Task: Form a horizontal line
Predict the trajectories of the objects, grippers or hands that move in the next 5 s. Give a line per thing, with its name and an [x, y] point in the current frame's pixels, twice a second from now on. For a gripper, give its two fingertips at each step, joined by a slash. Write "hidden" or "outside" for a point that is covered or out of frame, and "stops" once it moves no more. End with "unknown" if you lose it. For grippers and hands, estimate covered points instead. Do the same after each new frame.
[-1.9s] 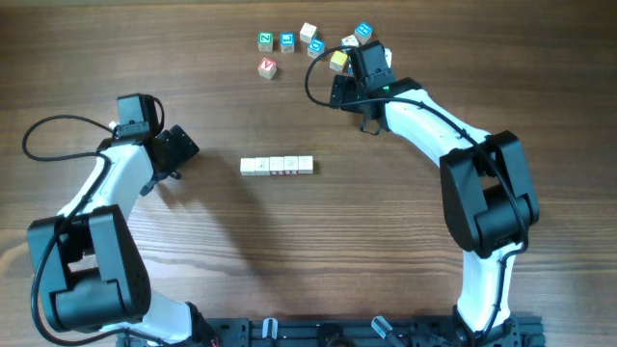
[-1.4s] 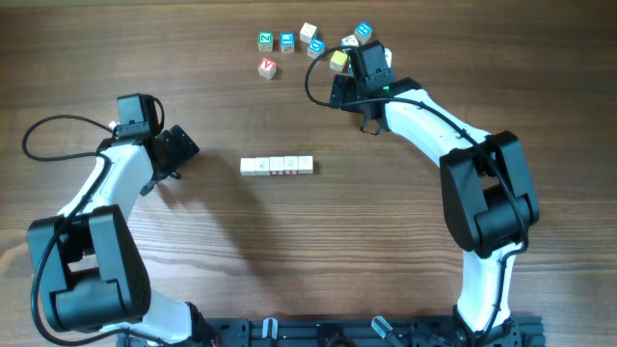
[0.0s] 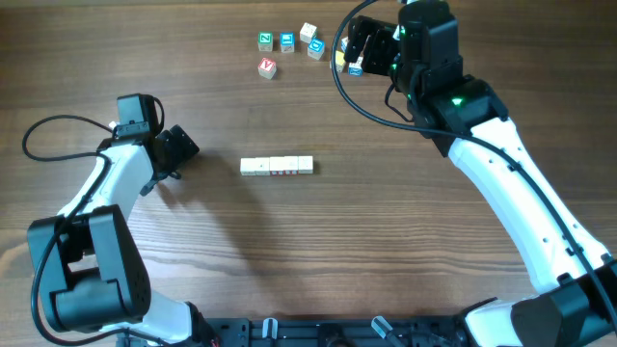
robot's right gripper: [353, 24]/[403, 34] outside [427, 25]/[484, 31] [444, 154]/[490, 159] [456, 166]/[497, 162] [441, 170]/[481, 169] [432, 176]/[472, 179] [428, 179]/[478, 176] [427, 181]/[480, 174] [436, 178]/[489, 174] [437, 177]/[491, 174]

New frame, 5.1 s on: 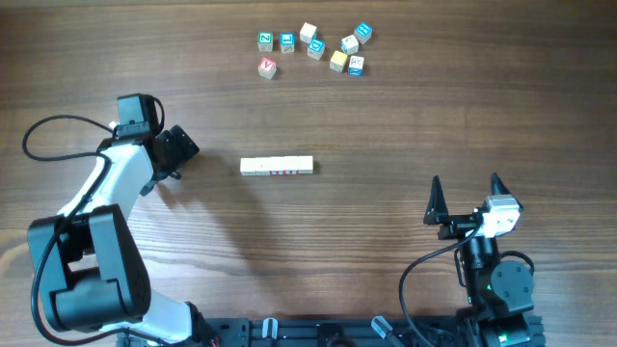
robot's left gripper: [151, 177]/[186, 149] [151, 177]/[186, 149] [139, 158]/[175, 128] [109, 137]/[149, 103] [122, 175]/[162, 141] [122, 174]/[159, 144] [125, 177]/[168, 165] [122, 177]/[165, 167] [146, 184]/[186, 170] [154, 191]/[193, 176] [154, 191]/[193, 176]

